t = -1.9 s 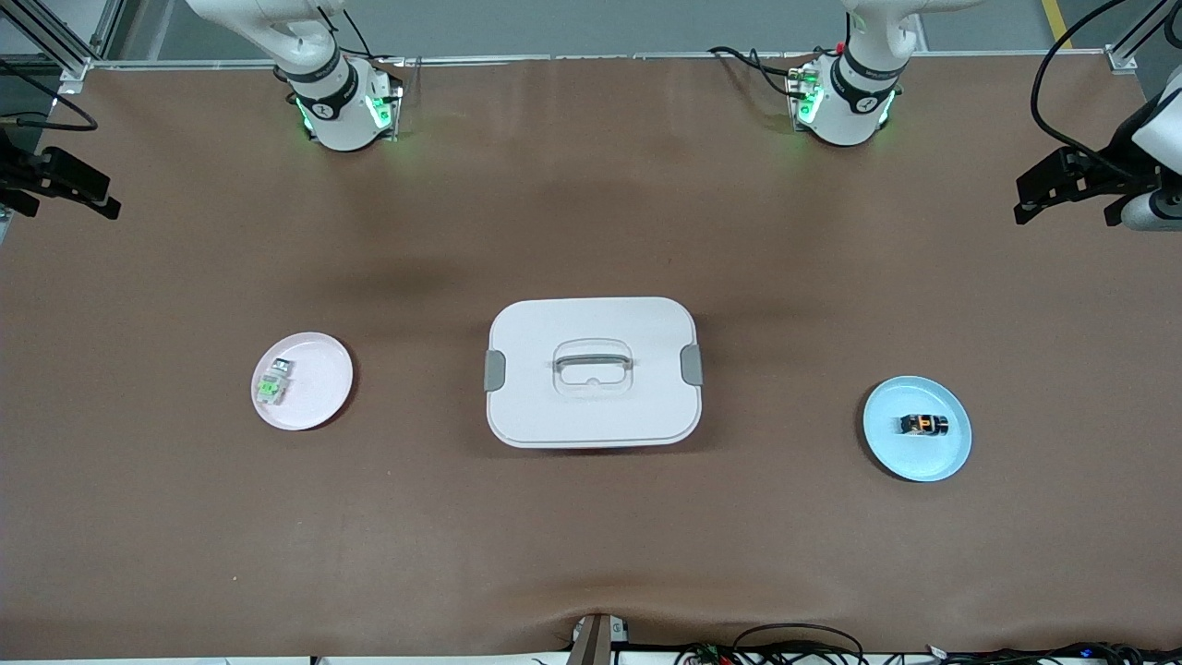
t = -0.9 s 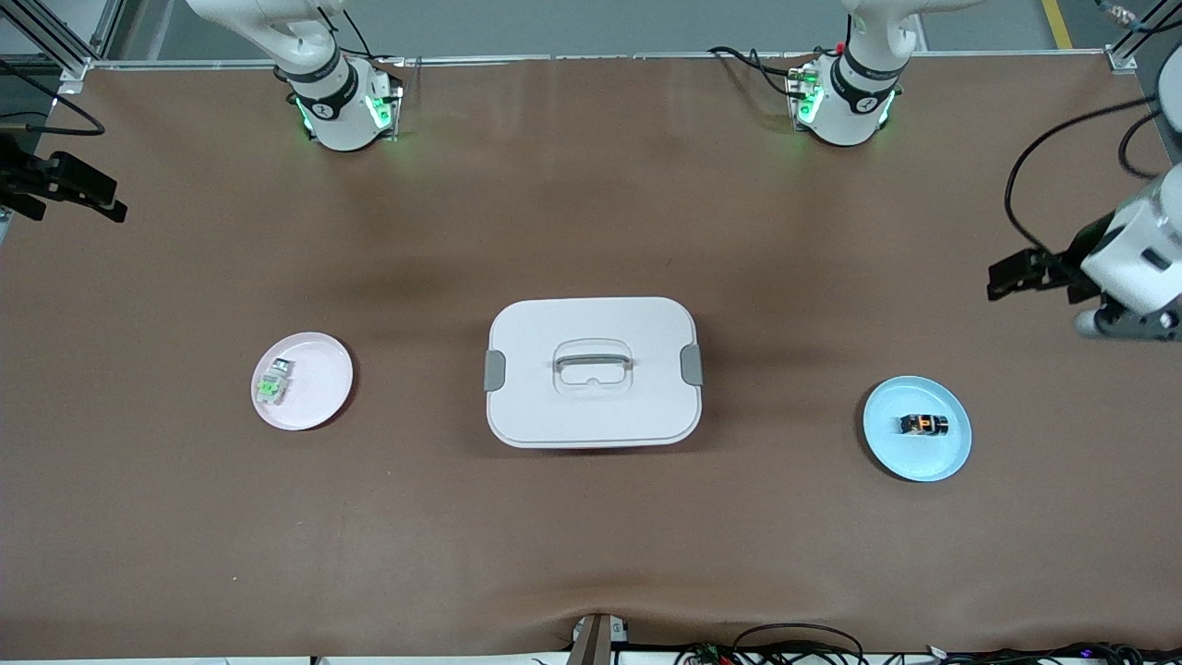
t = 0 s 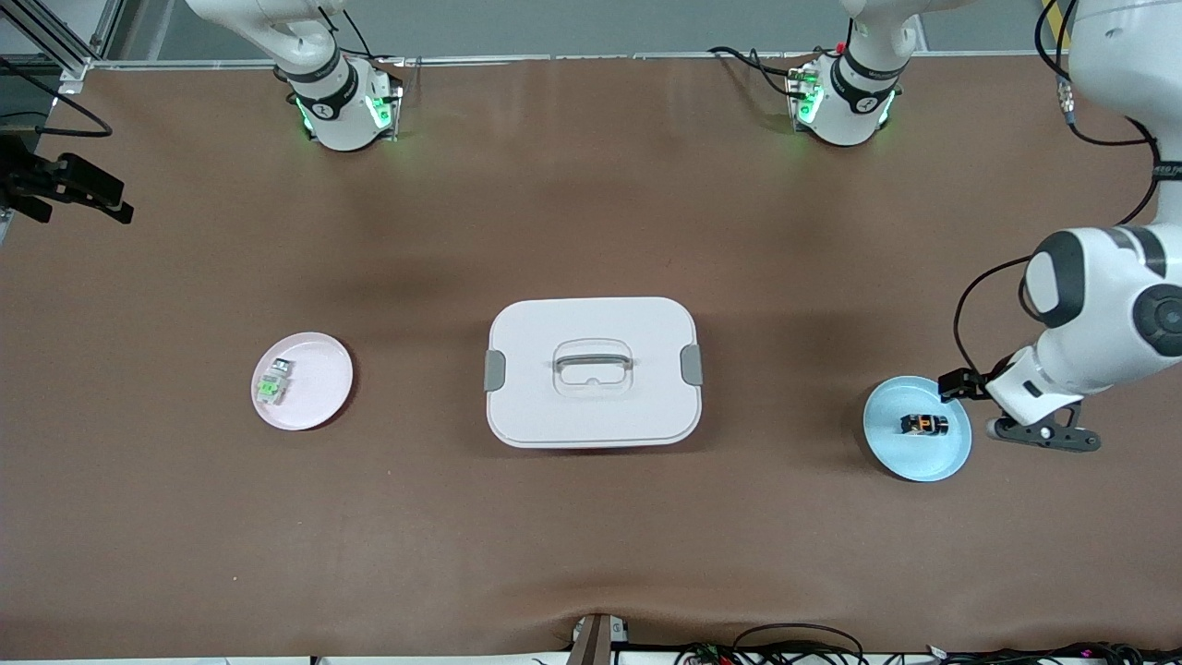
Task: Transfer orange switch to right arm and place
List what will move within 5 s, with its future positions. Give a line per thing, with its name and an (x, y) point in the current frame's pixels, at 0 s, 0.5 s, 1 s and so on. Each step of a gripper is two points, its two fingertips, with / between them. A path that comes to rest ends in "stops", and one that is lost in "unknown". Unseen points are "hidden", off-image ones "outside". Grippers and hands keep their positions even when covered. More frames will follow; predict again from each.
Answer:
orange and black switch: (925, 425) (925, 425) (925, 425) (925, 425) (925, 425) (925, 425) (924, 423) (940, 426) (937, 388) (837, 341) (736, 294)
robot's left gripper: (946, 398)/(1004, 407) (923, 414)/(978, 423) (908, 416)/(961, 426) (897, 416)/(948, 427) (901, 419)/(952, 428) (898, 420)/(948, 428) (904, 423)/(941, 429) (926, 430)/(967, 437) (923, 391)/(969, 396) (862, 341)/(909, 340) (749, 297)/(794, 288)
robot's right gripper: (52, 215)/(128, 216) (47, 215)/(124, 217) (50, 215)/(126, 216) (58, 218)/(135, 219) (60, 219)/(136, 219) (61, 219)/(137, 219) (60, 219)/(137, 219) (56, 219)/(133, 219) (50, 218)/(128, 218) (50, 218)/(128, 219) (82, 230)/(157, 227)

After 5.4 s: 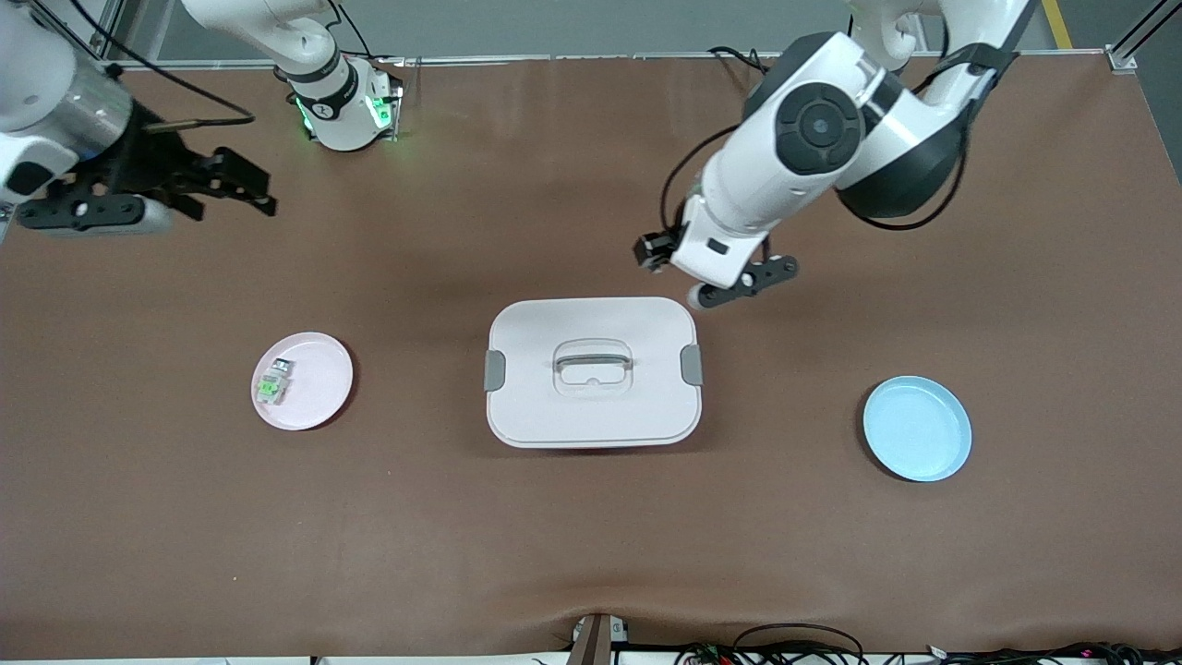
orange and black switch: (654, 255) (591, 242) (539, 230) (522, 226) (519, 229) (518, 228) (517, 227) (517, 227) (493, 228) (453, 229) (357, 257)
robot's left gripper: (649, 260)/(691, 246) (565, 244)/(601, 219) (528, 230)/(560, 199) (508, 231)/(538, 200) (505, 233)/(535, 201) (504, 231)/(534, 199) (503, 231)/(533, 199) (502, 232)/(532, 199) (500, 238)/(539, 195) (582, 273)/(621, 227) (712, 318)/(759, 280)
robot's right gripper: (204, 213)/(272, 209) (326, 209)/(384, 208) (403, 209)/(451, 210) (473, 189)/(519, 192) (481, 202)/(526, 209) (499, 212)/(545, 219) (512, 216)/(543, 221) (519, 219)/(541, 223) (518, 217)/(540, 221) (461, 218)/(487, 219) (345, 253)/(373, 242)

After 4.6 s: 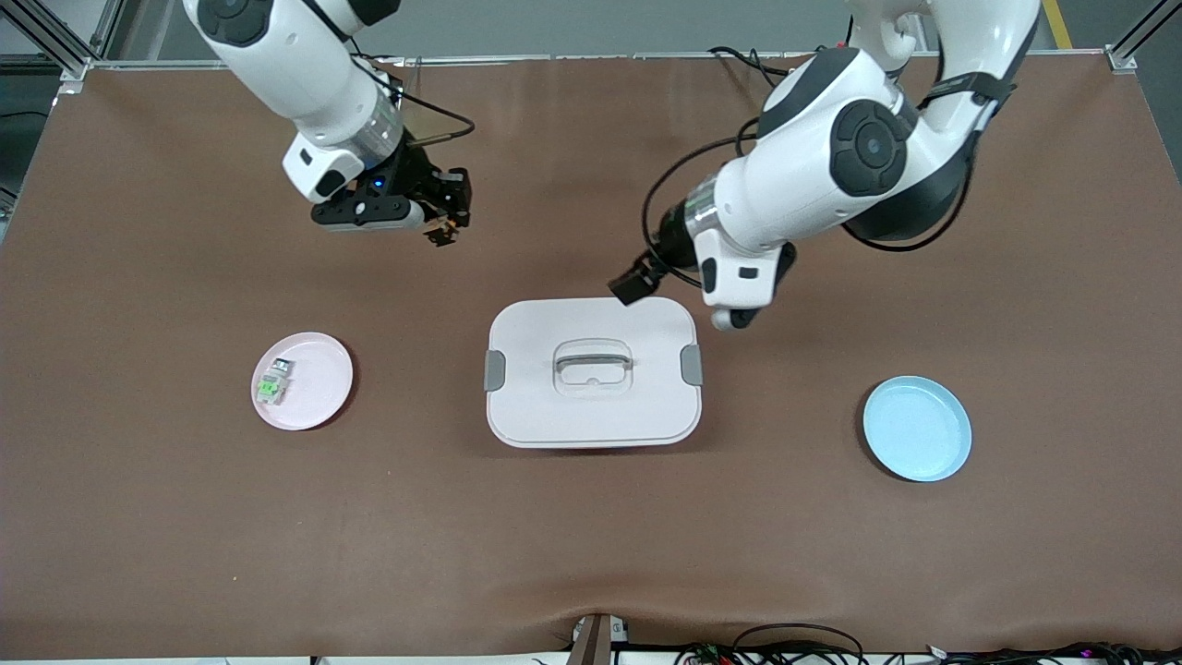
orange and black switch: (443, 229) (329, 266) (288, 301) (273, 342) (281, 371) (295, 378) (305, 379) stops
robot's left gripper: (614, 288)/(654, 243) (760, 330)/(810, 293) (869, 342)/(934, 316) (928, 300)/(1008, 289) (974, 254)/(1055, 247) (992, 236)/(1076, 230) stops
robot's right gripper: (439, 222)/(466, 221) (315, 264)/(343, 251) (260, 305)/(285, 286) (265, 351)/(281, 328) (264, 390)/(272, 367) (293, 392)/(299, 370) (301, 388)/(305, 366) (302, 389)/(306, 365) (298, 399)/(306, 353) (273, 399)/(287, 352) (236, 390)/(270, 347)

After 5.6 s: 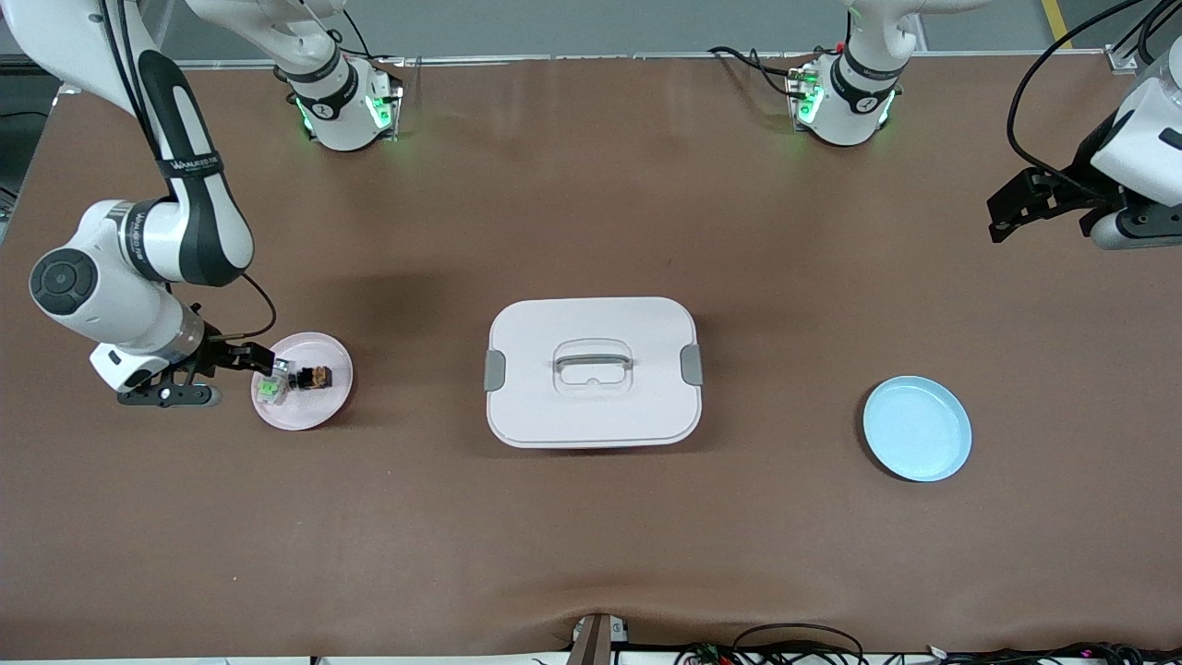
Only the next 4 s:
robot's left gripper: (995, 236)/(1078, 230) (996, 236)/(1079, 230) (997, 235)/(1080, 229) (1000, 231)/(1084, 225) (1000, 230)/(1084, 225) (1006, 230)/(1091, 224) (1012, 229)/(1097, 222) (1012, 226)/(1097, 219) (1013, 217)/(1098, 210)
robot's right gripper: (212, 372)/(266, 371) (203, 378)/(257, 381) (173, 383)/(230, 387) (133, 339)/(196, 342) (93, 250)/(161, 252) (76, 217)/(145, 218) (39, 229)/(113, 231) (20, 236)/(98, 238) (29, 218)/(106, 221)

